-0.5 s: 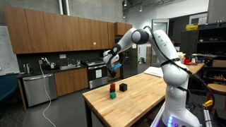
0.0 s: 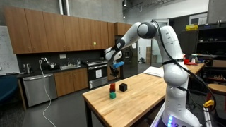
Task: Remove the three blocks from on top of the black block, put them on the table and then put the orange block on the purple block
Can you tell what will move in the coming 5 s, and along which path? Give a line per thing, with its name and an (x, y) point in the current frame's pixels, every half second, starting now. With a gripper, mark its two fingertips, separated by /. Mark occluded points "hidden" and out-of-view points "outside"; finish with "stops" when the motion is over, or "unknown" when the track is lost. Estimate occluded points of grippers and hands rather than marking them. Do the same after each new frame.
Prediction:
gripper: (117, 79)/(117, 79) (119, 85)/(119, 85) (116, 89)/(116, 89) (116, 90)/(116, 90) (115, 90)/(115, 90) (114, 89)/(114, 89) (113, 89)/(113, 89) (113, 89)/(113, 89) (112, 89)/(112, 89) (111, 88)/(111, 88) (110, 88)/(110, 88)

